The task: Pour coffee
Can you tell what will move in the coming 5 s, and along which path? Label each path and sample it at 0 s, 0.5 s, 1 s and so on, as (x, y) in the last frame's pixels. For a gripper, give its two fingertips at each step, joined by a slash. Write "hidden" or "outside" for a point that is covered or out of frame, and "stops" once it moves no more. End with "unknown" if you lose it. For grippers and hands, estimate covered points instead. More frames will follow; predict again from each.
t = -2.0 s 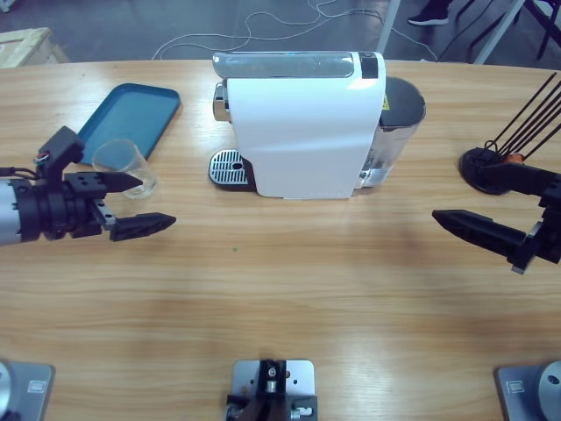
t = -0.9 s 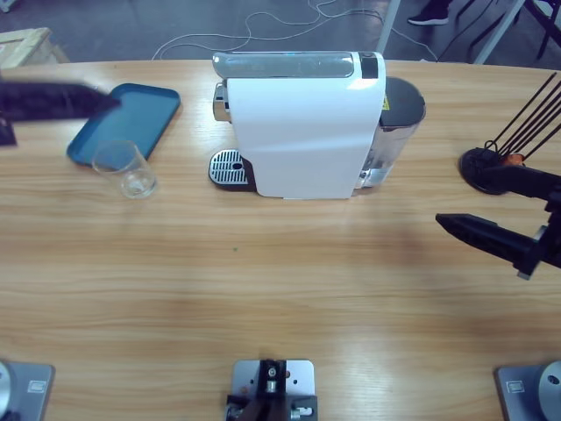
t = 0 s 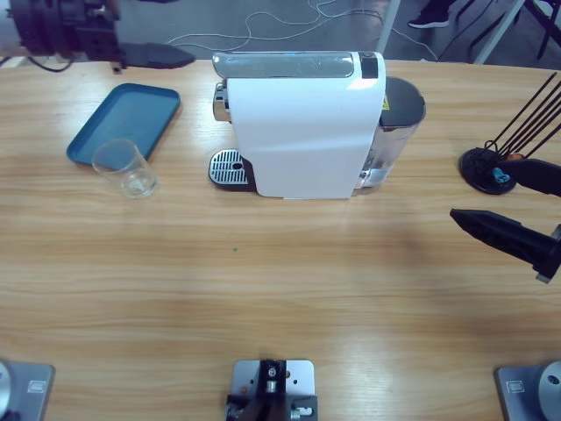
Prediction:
silver coffee machine lever: (283, 64) (283, 64) (283, 64) (283, 64) (283, 64) (283, 64) (283, 64) (284, 64) (322, 40) (348, 25) (348, 25)
left gripper: (195, 59)/(186, 0) (204, 68)/(202, 2) (221, 78)/(224, 16) (209, 65)/(210, 19) (197, 51)/(196, 22) (199, 71)/(198, 23) (214, 77)/(215, 14) (225, 65)/(227, 26) outside outside (81, 190)/(33, 149)
right gripper: (450, 212)/(497, 165) (450, 213)/(496, 166) (449, 216)/(495, 168) (451, 216)/(497, 168) (453, 217)/(499, 168) (456, 218)/(501, 167) (457, 218)/(501, 167) (457, 218)/(502, 167) (458, 217)/(503, 166) (489, 189)/(542, 165) (546, 143)/(556, 124)

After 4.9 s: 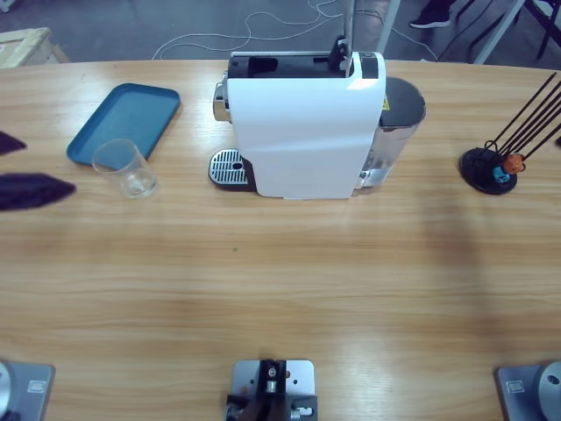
orange coffee capsule: (514, 163) (514, 163) (514, 163) (514, 163) (514, 163) (514, 163) (516, 160) (522, 150) hidden hidden hidden
left gripper: (76, 188)/(27, 146) (100, 197)/(55, 162) (109, 197)/(63, 167) (112, 198)/(61, 166) (112, 198)/(60, 166) (112, 198)/(60, 166) (112, 198)/(61, 166) (114, 199)/(62, 167) (116, 201)/(65, 168) (120, 203)/(68, 170) (122, 204)/(71, 172)
right gripper: (555, 142)/(559, 123) (511, 144)/(537, 129) (498, 153)/(526, 140) (497, 158)/(523, 145) (497, 161)/(523, 148) (497, 162)/(521, 150) (505, 167)/(522, 154) (513, 158)/(529, 145) outside outside (505, 134)/(543, 127)

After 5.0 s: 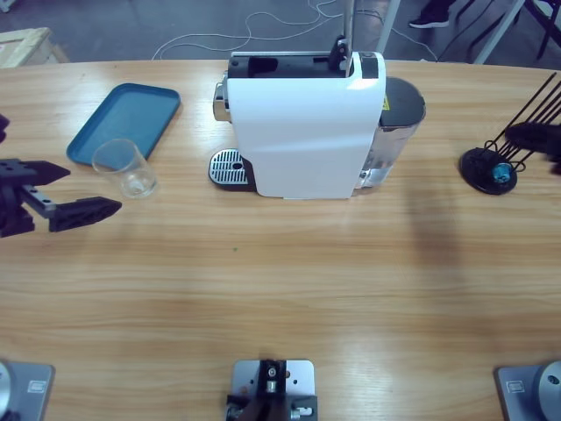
blue coffee capsule: (501, 173) (501, 173) (501, 173) (501, 173) hidden hidden hidden (349, 61) (225, 66) (234, 46) (246, 59)
left gripper: (122, 204)/(71, 172) (123, 204)/(72, 173) (123, 205)/(72, 173) (124, 205)/(73, 174) (125, 205)/(74, 174) (125, 206)/(74, 174) (127, 207)/(76, 175) (132, 209)/(81, 177) (131, 208)/(81, 176) (129, 207)/(79, 174) (127, 205)/(77, 171)
right gripper: (505, 134)/(543, 127) (488, 164)/(515, 159) (489, 170)/(513, 162) (491, 175)/(510, 165) (492, 177)/(508, 167) outside outside (344, 84)/(358, 42) (230, 81)/(232, 48) (240, 58)/(241, 32) (252, 70)/(252, 46)

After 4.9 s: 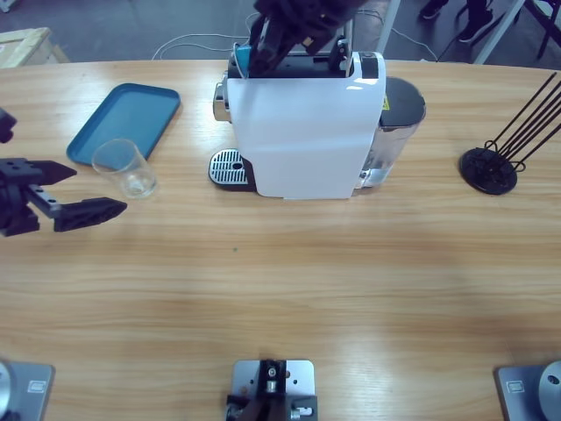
blue coffee capsule: (245, 60) (250, 54) (256, 51) (259, 53) (255, 58) (256, 60) (255, 60) (255, 60) hidden hidden hidden
right gripper: (251, 70)/(251, 46) (255, 67)/(256, 42) (261, 64)/(262, 39) (262, 66)/(265, 41) (254, 77)/(260, 45) (251, 95)/(264, 35) (254, 88)/(273, 24) (257, 78)/(280, 10) outside outside outside

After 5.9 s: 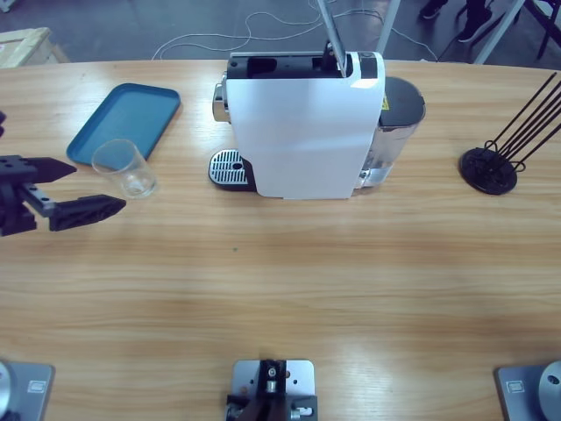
silver coffee machine lever: (329, 21) (309, 34) (290, 47) (282, 58) (282, 66) stops
clear glass cup: (125, 168) (125, 168) (125, 168) (125, 168) (125, 168) (125, 168) (125, 168) (125, 168) (125, 168) (128, 168) (149, 159)
left gripper: (126, 203)/(77, 168) (126, 203)/(77, 168) (126, 203)/(77, 168) (126, 202)/(76, 168) (125, 201)/(75, 168) (126, 186)/(76, 161) (126, 170)/(77, 154) (134, 165)/(91, 148) (147, 168)/(113, 147) (154, 176)/(127, 156) (176, 171)/(148, 151)
right gripper: outside outside (215, 35)/(256, 22) (217, 44)/(258, 31) (221, 58)/(261, 46) (285, 118)/(331, 89) (349, 179)/(400, 132) (376, 206)/(429, 154) (378, 210)/(430, 160) (377, 205)/(431, 155) (382, 205)/(436, 157)

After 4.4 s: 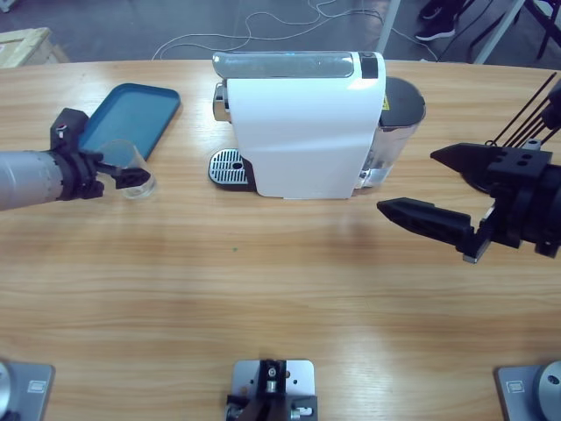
clear glass cup: (125, 168) (138, 168) (195, 123) (220, 147) stops
left gripper: (151, 175)/(124, 155) (165, 179)/(137, 160) (219, 137)/(195, 118) (240, 160)/(219, 139) (241, 168)/(217, 141) (182, 189)/(151, 157) (82, 217)/(44, 182) (105, 203)/(63, 174) stops
right gripper: (377, 205)/(430, 155) (380, 204)/(433, 156) (394, 209)/(447, 160) (415, 208)/(469, 164) (428, 213)/(478, 167) (435, 157)/(480, 105) (437, 60)/(478, 0) (380, 25)/(368, 0) (368, 46)/(348, 0) (359, 53)/(335, 3) (378, 21)/(359, 0)

